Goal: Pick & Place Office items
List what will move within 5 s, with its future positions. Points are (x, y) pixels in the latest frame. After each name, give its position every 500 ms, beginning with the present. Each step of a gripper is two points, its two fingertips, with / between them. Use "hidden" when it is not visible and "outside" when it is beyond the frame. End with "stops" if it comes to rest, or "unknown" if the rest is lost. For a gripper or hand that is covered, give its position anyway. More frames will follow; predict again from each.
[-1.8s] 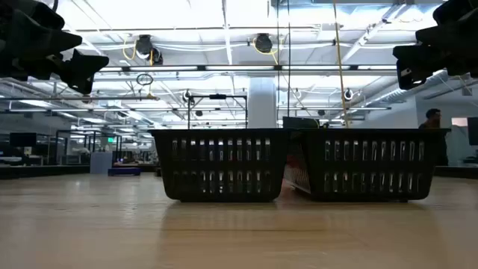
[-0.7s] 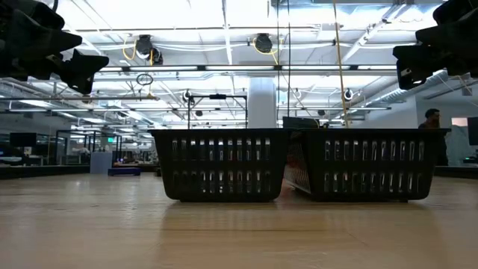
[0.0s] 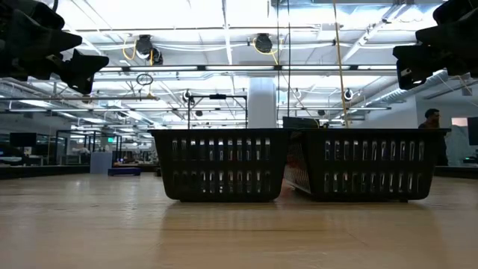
robot's left gripper: (107, 60)/(82, 41) (107, 60)/(82, 41) (107, 60)/(82, 41) (107, 60)/(82, 41) (107, 60)/(82, 41) (107, 60)/(82, 41) (107, 60)/(82, 41) (110, 48)/(87, 25) (121, 65)/(120, 46) (103, 86)/(120, 82) (102, 114)/(110, 118)

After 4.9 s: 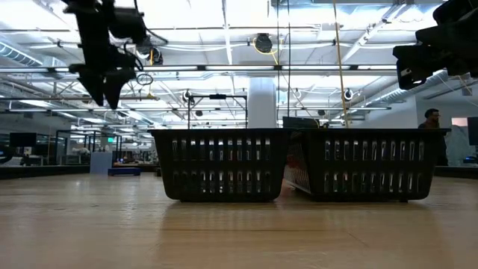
robot's left gripper: (101, 108)/(113, 112) (92, 136)/(104, 140) (92, 145)/(113, 149) (88, 148)/(109, 155) (90, 150)/(110, 156) (95, 152)/(113, 156) (98, 149)/(114, 155) (105, 147)/(121, 153) (103, 147)/(121, 153) (103, 149)/(122, 154) (105, 151)/(124, 155)

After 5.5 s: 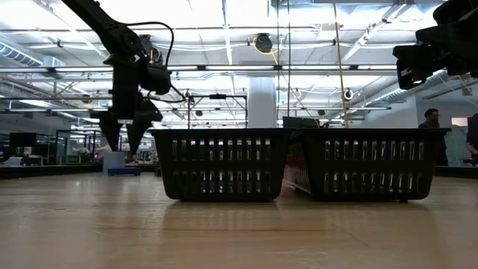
pale blue-grey box: (114, 163) (126, 163) (139, 163) (151, 163) (163, 163) (163, 163) (165, 162) (171, 144) (188, 82) (204, 83) (220, 84)
robot's left gripper: (114, 152)/(131, 154) (124, 153)/(141, 153) (145, 152)/(162, 148) (162, 149)/(172, 144) (172, 140)/(168, 144) (169, 155)/(159, 162) (166, 160)/(160, 165) (167, 149)/(166, 152) (195, 61)/(194, 56) (221, 23)/(219, 15) (224, 89)/(221, 84)

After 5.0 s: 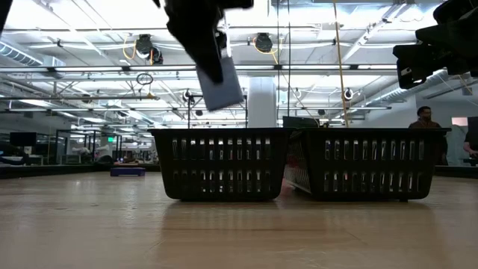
pale blue-grey box: (220, 84) (212, 129) (213, 137) (213, 144) (213, 151) (214, 157) (215, 163) stops
flat dark blue box: (128, 172) (128, 172) (128, 172) (128, 172) (128, 172) (128, 172) (128, 172) (128, 172) (128, 172) (132, 166) (150, 139)
robot's left gripper: (224, 89)/(221, 84) (216, 135)/(215, 135) (216, 138)/(215, 138) (217, 139)/(216, 139) (213, 153)/(212, 156) (220, 135)/(218, 136) (213, 64)/(212, 58) (154, 108)/(159, 109) (118, 156)/(126, 162) (119, 177)/(122, 183) (122, 180)/(125, 182)

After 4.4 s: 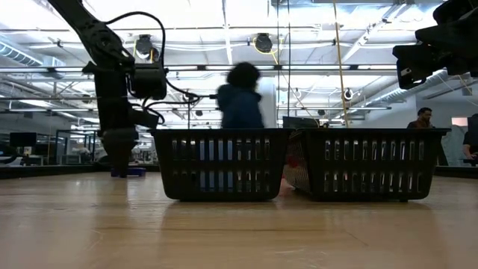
flat dark blue box: (128, 172) (146, 144) (164, 116) (184, 83) (214, 28) (215, 47) (215, 72) (237, 79) (236, 76) (235, 73) (234, 71)
robot's left gripper: (119, 174)/(123, 182) (121, 180)/(124, 183) (135, 159)/(137, 163) (186, 87)/(188, 88) (221, 44)/(219, 34) (211, 64)/(213, 63) (209, 84)/(211, 90) (231, 75)/(232, 85) (223, 76)/(223, 87) (224, 66)/(226, 77) (229, 69)/(231, 80)
robot's right gripper: (416, 69)/(396, 79) (416, 69)/(396, 79) (416, 69)/(396, 79) (416, 69)/(396, 79) (406, 38)/(389, 52) (369, 44)/(365, 58) (320, 73)/(323, 83) (256, 54)/(259, 71) (237, 63)/(243, 81) (237, 67)/(243, 83) (239, 70)/(241, 77)

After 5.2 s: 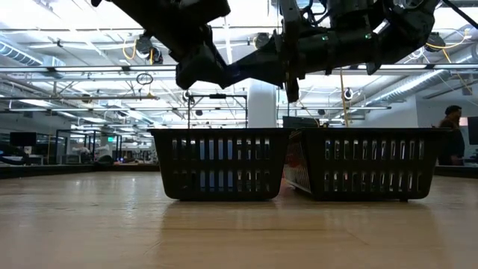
flat dark blue box: (235, 72) (255, 43) (306, 95) (332, 149) (342, 174) (344, 178) stops
robot's left gripper: (229, 68)/(233, 79) (214, 41)/(218, 35) (188, 29)/(190, 14) (189, 27)/(190, 15) (189, 27)/(190, 15) (182, 90)/(188, 85) (177, 134)/(191, 133) (171, 158)/(185, 163) (180, 164)/(190, 163) (182, 160)/(191, 161) (181, 165)/(185, 166)
robot's right gripper: (239, 73)/(240, 77) (261, 41)/(260, 45) (324, 95)/(321, 99) (329, 110)/(322, 117) (305, 44)/(295, 59) outside/(280, 6) (297, 5)/(294, 16) (307, 12)/(303, 22) (307, 11)/(303, 21) (307, 11)/(303, 21) (309, 4)/(305, 15)

